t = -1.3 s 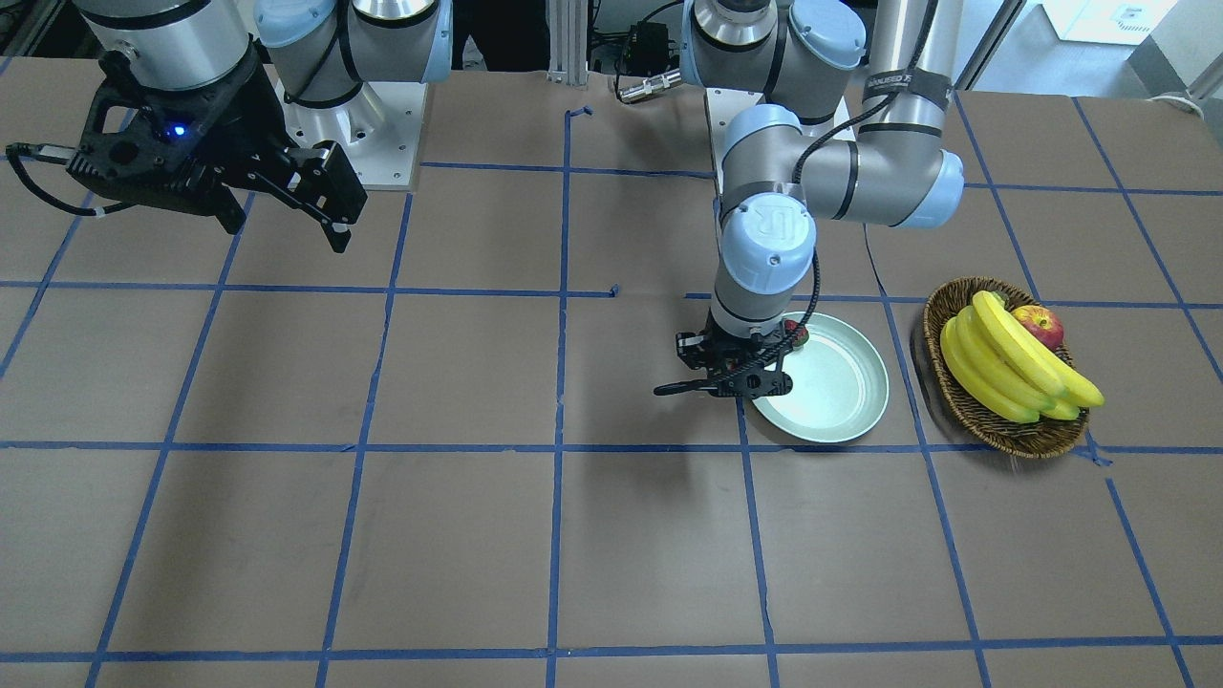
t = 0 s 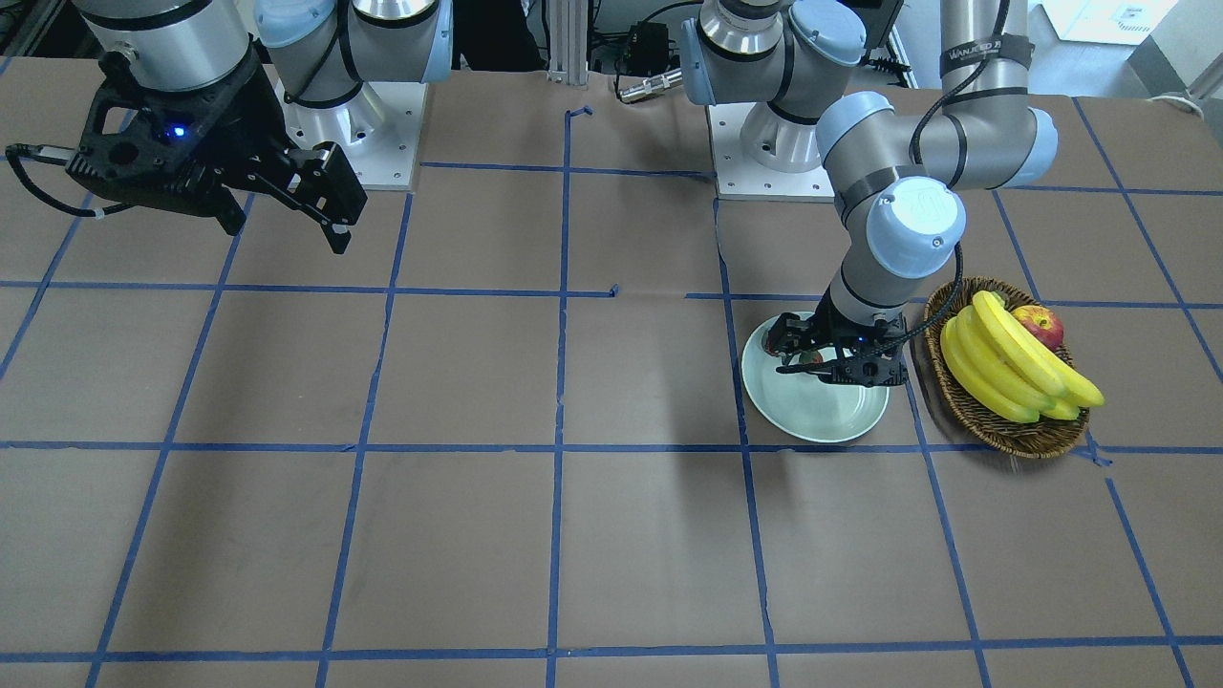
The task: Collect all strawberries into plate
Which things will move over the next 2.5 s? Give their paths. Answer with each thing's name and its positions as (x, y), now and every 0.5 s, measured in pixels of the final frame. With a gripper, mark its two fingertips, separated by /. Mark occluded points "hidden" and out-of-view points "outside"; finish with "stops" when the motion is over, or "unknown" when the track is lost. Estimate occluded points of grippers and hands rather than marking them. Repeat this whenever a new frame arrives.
robot's left gripper: (848, 361)/(785, 359) (874, 343)/(796, 337) (873, 290)/(784, 279) (884, 262)/(791, 250) (902, 256)/(807, 248) (901, 254)/(806, 247)

